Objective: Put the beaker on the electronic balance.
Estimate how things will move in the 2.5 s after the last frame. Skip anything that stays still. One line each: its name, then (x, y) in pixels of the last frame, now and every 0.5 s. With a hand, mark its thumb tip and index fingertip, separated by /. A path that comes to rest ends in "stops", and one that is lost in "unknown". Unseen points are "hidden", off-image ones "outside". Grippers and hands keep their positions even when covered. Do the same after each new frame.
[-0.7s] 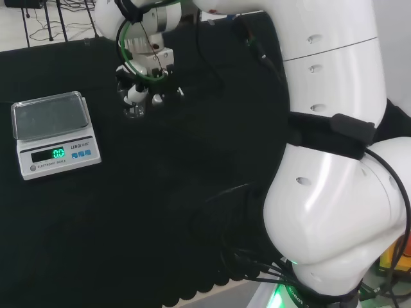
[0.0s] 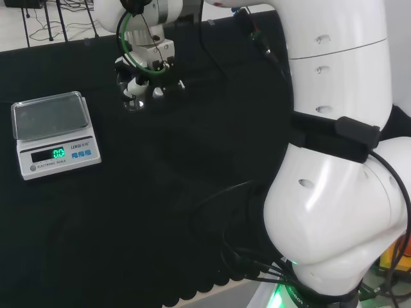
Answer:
clear glass beaker: (132, 91) (101, 92) (70, 94) (56, 101) stops
five-fingered robot hand: (126, 98)/(122, 79) (94, 100)/(90, 80) (62, 102)/(58, 81) (46, 109)/(42, 88) (43, 113)/(38, 88) (43, 105)/(28, 71)

